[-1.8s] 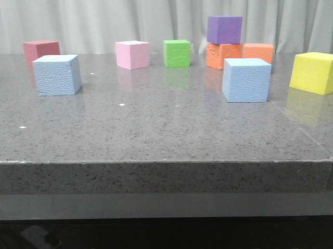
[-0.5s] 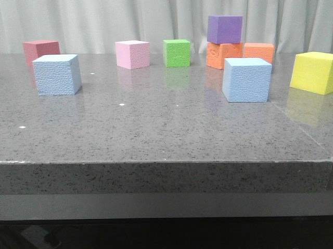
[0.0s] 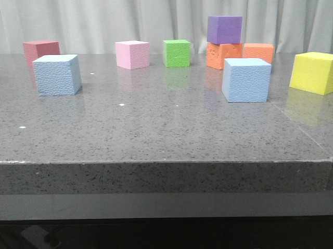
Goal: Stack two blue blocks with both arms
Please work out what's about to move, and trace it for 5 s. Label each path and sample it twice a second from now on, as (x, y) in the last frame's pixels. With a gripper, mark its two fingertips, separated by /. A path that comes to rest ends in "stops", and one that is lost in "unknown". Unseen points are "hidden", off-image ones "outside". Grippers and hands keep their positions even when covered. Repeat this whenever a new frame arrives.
light blue foam block: (247, 80) (247, 80) (247, 80) (247, 80) (247, 80) (247, 80) (247, 80) (247, 80) (232, 76) (190, 65) (171, 70)
robot's right gripper: outside outside outside outside outside outside (229, 18)/(268, 16) (227, 55)/(264, 55) (223, 79)/(252, 79) (175, 48)/(204, 51) (153, 70)/(182, 73)

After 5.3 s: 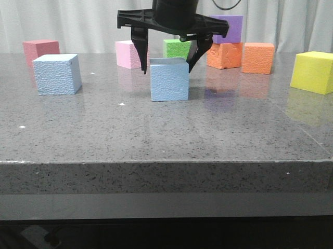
light blue foam block: (57, 75) (57, 75) (57, 75) (57, 75) (57, 75) (57, 75) (57, 75) (57, 75) (57, 75) (57, 75) (93, 47)
robot's left gripper: outside outside outside outside outside outside outside outside (17, 34)/(58, 32) (34, 58)/(63, 57) (48, 30)/(72, 33)
robot's right gripper: (150, 66)/(184, 69) outside outside outside stops

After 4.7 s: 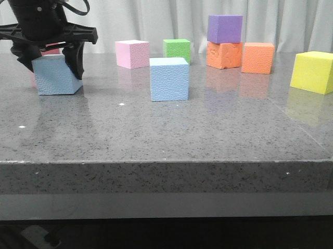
light blue foam block: (57, 75) (110, 33) (149, 13) (166, 13) (167, 23) (168, 35) (168, 41) stops
robot's left gripper: (34, 58)/(62, 57) (80, 8)/(98, 11) outside outside outside/(167, 4) outside/(166, 14) outside/(168, 14) outside outside outside outside

